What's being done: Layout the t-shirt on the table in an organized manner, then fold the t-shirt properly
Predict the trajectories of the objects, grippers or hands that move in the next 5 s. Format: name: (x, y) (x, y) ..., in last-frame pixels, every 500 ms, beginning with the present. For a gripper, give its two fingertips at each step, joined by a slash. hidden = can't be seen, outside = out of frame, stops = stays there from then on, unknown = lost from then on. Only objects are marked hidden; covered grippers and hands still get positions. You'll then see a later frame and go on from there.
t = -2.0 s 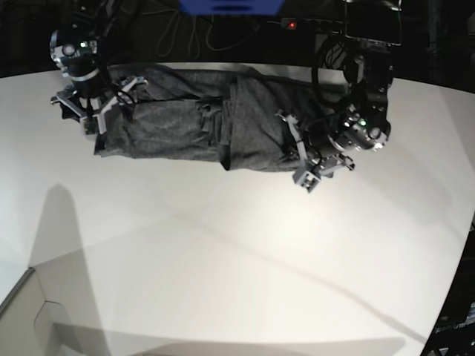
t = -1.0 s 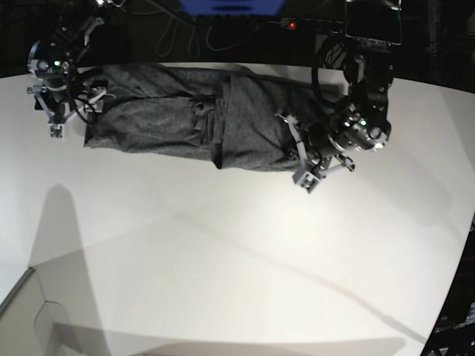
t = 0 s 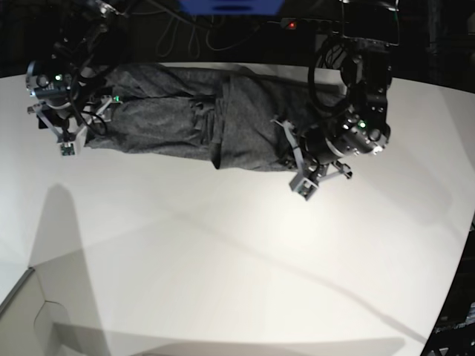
grey t-shirt: (216, 117) (217, 117) (218, 117) (221, 120) (221, 123) (224, 124) (230, 124) (236, 124) (246, 124) (253, 126) (261, 128)
robot's left gripper: (282, 160)/(282, 160) (282, 159)/(282, 159) (282, 178)/(282, 178) (360, 192)/(360, 192) (400, 172)/(400, 172) (400, 168)/(400, 168) (399, 158)/(399, 158) (399, 158)/(399, 158) (401, 150)/(401, 150) (378, 141)/(378, 141) (372, 138)/(372, 138)
robot's right gripper: (101, 120)/(71, 122) (107, 122)/(77, 125) (114, 117)/(84, 120) (124, 130)/(102, 131) (115, 137)/(113, 137) (110, 141)/(108, 141) (144, 147)/(142, 148) (149, 148)/(147, 149) (192, 153)/(190, 154) (217, 163)/(214, 164) (249, 170)/(246, 171)

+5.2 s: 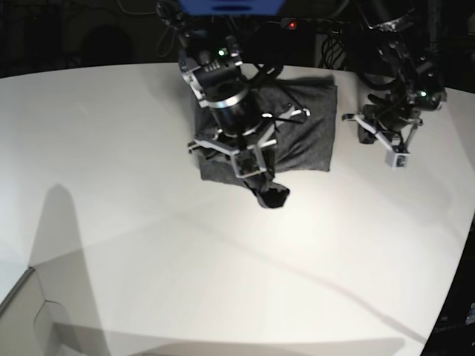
grey t-shirt: (265, 129) (274, 130) (284, 131) (287, 130) stops
robot's left gripper: (361, 138)/(361, 138) (331, 144)/(331, 144) (331, 143)/(331, 143) (348, 140)/(348, 140) (350, 139)/(350, 139) (354, 136)/(354, 136) (382, 130)/(382, 130) (384, 130)/(384, 130) (385, 130)/(385, 130) (387, 130)/(386, 130) (391, 133)/(391, 133)
robot's right gripper: (273, 170)/(271, 171) (307, 159)/(304, 160) (342, 144)/(340, 146) (340, 153)/(338, 155) (344, 161)/(342, 163) (345, 156)/(341, 159) (338, 168)/(326, 177) (299, 146)/(273, 161) (313, 135)/(288, 152) (306, 140)/(305, 140) (347, 108)/(346, 109)

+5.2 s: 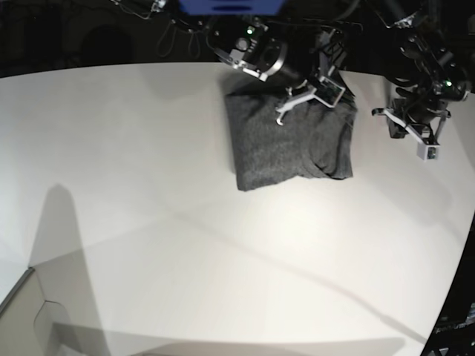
robot's left gripper: (391, 134)/(391, 134) (405, 134)/(405, 134) (419, 135)/(419, 136) (444, 120)/(444, 120) (443, 117)/(443, 117) (443, 117)/(443, 117) (443, 117)/(443, 117) (439, 139)/(425, 141) (374, 158)/(339, 153) (343, 139)/(306, 137) (334, 137)/(304, 138)
robot's right gripper: (355, 92)/(355, 93) (339, 79)/(338, 80) (348, 83)/(341, 94) (353, 123)/(351, 126) (320, 145)/(319, 146) (357, 107)/(356, 108) (336, 151)/(335, 152) (232, 197)/(221, 203) (127, 186)/(106, 188) (118, 178)/(97, 181) (118, 176)/(97, 179)

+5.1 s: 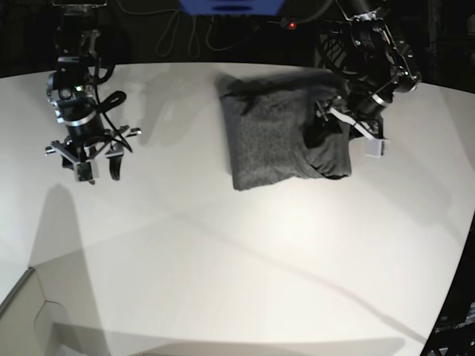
grey t-shirt: (286, 132) (266, 144) (245, 156) (226, 167) (216, 169) (213, 171) stops
robot's left gripper: (330, 136)/(307, 137) (313, 139)/(309, 139) (292, 180)/(288, 176) (203, 194)/(202, 188) (197, 198)/(196, 193) (202, 201)/(200, 196) (204, 236)/(199, 207) (257, 291)/(242, 269) (411, 194)/(411, 194) (431, 45)/(431, 45) (367, 18)/(367, 18)
robot's right gripper: (118, 176)/(97, 179) (102, 180)/(81, 182) (71, 185)/(51, 184) (35, 174)/(16, 171) (28, 162)/(9, 158) (27, 165)/(9, 161) (28, 165)/(9, 161) (15, 144)/outside outside (36, 37)/(35, 37) (79, 12)/(79, 11)

